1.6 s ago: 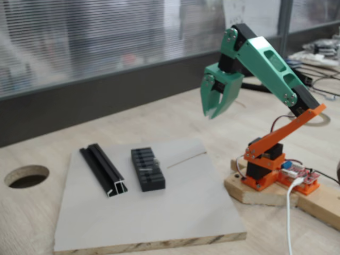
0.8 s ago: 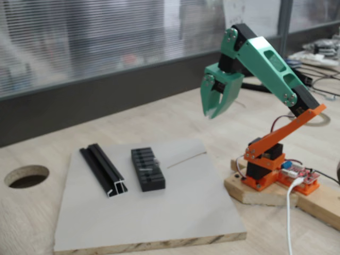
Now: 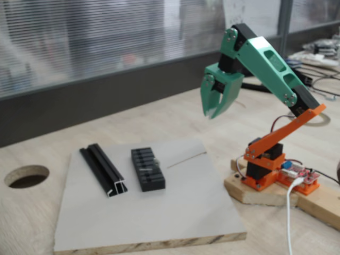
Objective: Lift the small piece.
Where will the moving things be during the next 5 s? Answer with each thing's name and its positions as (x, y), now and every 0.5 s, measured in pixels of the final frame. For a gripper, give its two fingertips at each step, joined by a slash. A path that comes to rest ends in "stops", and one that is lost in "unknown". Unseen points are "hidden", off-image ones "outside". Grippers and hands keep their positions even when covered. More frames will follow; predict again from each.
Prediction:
gripper: (207, 117)/(209, 118) (207, 117)/(209, 118) (205, 126)/(206, 127) (181, 140)/(182, 140) (141, 157)/(143, 158) (142, 146)/(144, 146) (143, 135)/(146, 136) (144, 138)/(146, 138) (149, 148)/(151, 148) (151, 151)/(152, 150) (152, 151)/(153, 151)

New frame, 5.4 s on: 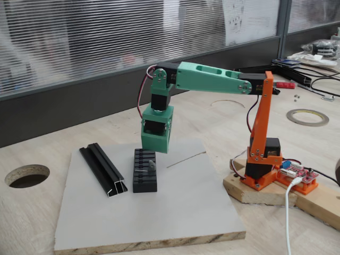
gripper: (153, 165)/(154, 164) (153, 167)/(161, 158) (145, 165)/(153, 154) (146, 174)/(151, 162) (146, 174)/(151, 162) (154, 178)/(159, 166) (148, 175)/(155, 163) (148, 175)/(155, 163) (150, 181)/(156, 168) (150, 182)/(154, 174) (150, 182)/(153, 176)

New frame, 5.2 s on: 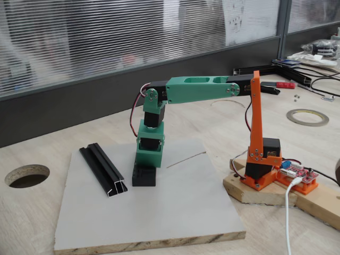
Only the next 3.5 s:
small metal bracket: hidden hidden (142, 155) (144, 148) (150, 139) (159, 135) (164, 137) (164, 137)
gripper: (150, 181)/(151, 179) (150, 181)/(151, 179) (147, 175)/(148, 173) (142, 159)/(143, 157) (156, 146)/(157, 145) (162, 146)/(163, 145) (165, 147)/(166, 146) (165, 147)/(166, 146)

